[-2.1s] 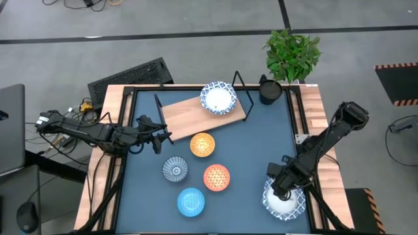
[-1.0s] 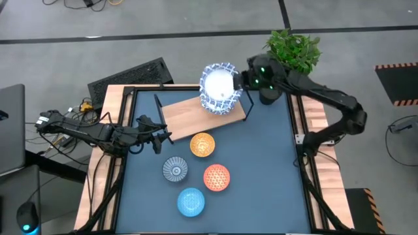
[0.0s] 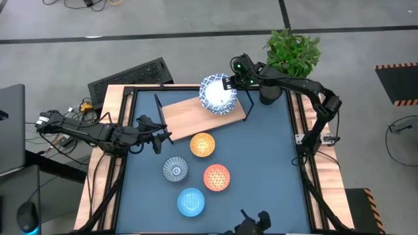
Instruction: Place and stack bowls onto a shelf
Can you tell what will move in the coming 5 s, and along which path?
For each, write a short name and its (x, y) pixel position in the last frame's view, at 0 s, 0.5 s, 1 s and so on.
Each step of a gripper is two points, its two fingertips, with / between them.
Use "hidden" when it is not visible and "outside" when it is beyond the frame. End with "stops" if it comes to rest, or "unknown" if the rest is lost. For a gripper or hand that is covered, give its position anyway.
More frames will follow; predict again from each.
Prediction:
yellow patterned bowl: (202, 145) (202, 145) (202, 145) (202, 145) (202, 145) (203, 148) (202, 149) (196, 140) (191, 115) (184, 113) (188, 113)
robot's right gripper: (229, 84)/(230, 84) (228, 84)/(233, 83) (225, 91)/(231, 88) (216, 127)/(222, 122) (211, 140)/(217, 136) (210, 145)/(215, 140) (211, 143)/(211, 143) (202, 130)/(202, 130) (194, 104)/(195, 104) (187, 109)/(188, 109) (193, 107)/(193, 106)

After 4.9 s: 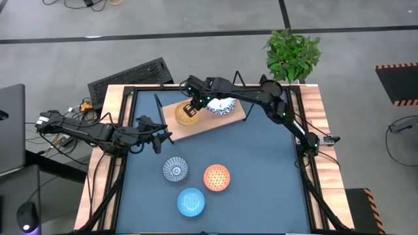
red patterned bowl: (216, 178) (216, 178) (216, 178) (216, 178) (216, 178) (216, 178) (216, 178) (216, 178) (215, 175) (208, 151) (195, 122)
robot's right gripper: (193, 107)/(193, 107) (195, 105)/(195, 105) (195, 110)/(195, 110) (190, 111)/(194, 107) (200, 108)/(205, 102) (223, 157)/(225, 148) (220, 165)/(223, 156) (220, 170)/(221, 162) (221, 169)/(222, 167) (215, 146)/(215, 145) (202, 103)/(202, 102)

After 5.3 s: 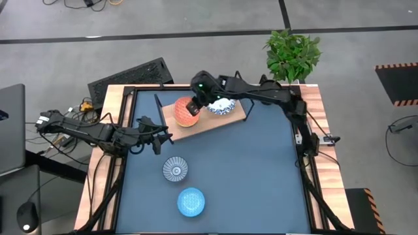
robot's left gripper: (168, 129)/(172, 135) (168, 130)/(172, 136) (168, 130)/(172, 135) (167, 129)/(172, 135) (168, 129)/(172, 135) (168, 130)/(172, 135) (168, 130)/(172, 136) (168, 151)/(170, 157) (166, 159)/(169, 165) (161, 161)/(165, 166) (159, 165)/(163, 170)
robot's right gripper: (191, 103)/(192, 102) (187, 105)/(188, 104) (190, 105)/(191, 104) (191, 108)/(192, 107) (190, 110)/(193, 107) (189, 104)/(193, 100) (189, 108)/(191, 104) (209, 135)/(209, 130) (214, 142)/(214, 137) (201, 148)/(202, 143) (189, 159)/(191, 154)

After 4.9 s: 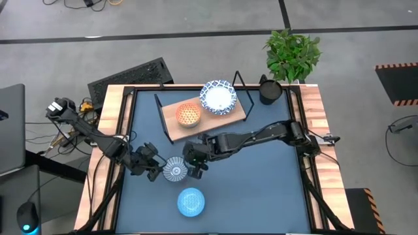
gray striped bowl: (175, 169) (175, 169) (176, 169) (182, 171) (184, 172) (184, 171) (188, 172) (191, 172) (200, 168) (204, 152) (202, 111)
robot's left gripper: (160, 164)/(164, 170) (160, 163)/(164, 169) (165, 166)/(169, 172) (175, 165)/(179, 170) (178, 161)/(182, 166) (180, 158)/(184, 164) (180, 157)/(185, 162) (181, 157)/(185, 162) (180, 157)/(185, 163) (176, 160)/(178, 165) (170, 153)/(172, 159)
robot's right gripper: (189, 158)/(191, 154) (186, 158)/(190, 150) (184, 160)/(188, 151) (188, 159)/(191, 151) (191, 162)/(195, 154) (192, 167)/(196, 159) (192, 169)/(195, 162) (194, 164)/(195, 163) (203, 157)/(204, 156) (210, 144)/(211, 143) (207, 98)/(207, 97)

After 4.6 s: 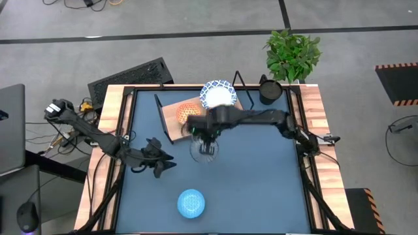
gray striped bowl: (204, 149) (201, 102) (193, 103) (189, 106) (188, 108) (189, 109) stops
robot's left gripper: (174, 158)/(176, 164) (170, 153)/(172, 159) (168, 152)/(171, 158) (168, 151)/(171, 156) stops
robot's right gripper: (207, 136)/(208, 136) (204, 94)/(205, 93) (193, 97)/(194, 97) (191, 100)/(191, 100) (191, 102)/(191, 102) (192, 104)/(192, 103) (193, 103)/(193, 103) (192, 103)/(193, 103) (191, 107)/(192, 107) (193, 106)/(193, 105) (195, 106)/(195, 105)

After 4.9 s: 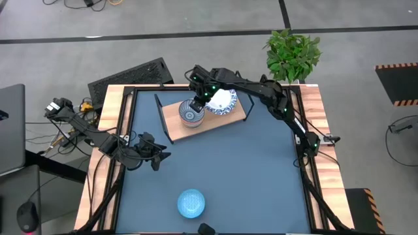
robot's left gripper: (167, 148)/(171, 153) (167, 148)/(171, 153) (167, 148)/(171, 153) (167, 148)/(171, 153) (167, 148)/(171, 153) (173, 136)/(176, 141) (175, 107)/(175, 107) (182, 106)/(182, 106) (175, 100)/(175, 100) (179, 104)/(179, 104) (182, 105)/(182, 105)
robot's right gripper: (195, 106)/(195, 105) (194, 107)/(195, 105) (191, 107)/(194, 103) (189, 101)/(192, 97) (188, 101)/(189, 96) (198, 96)/(200, 91) (215, 85)/(217, 80) (220, 88)/(221, 85) stops

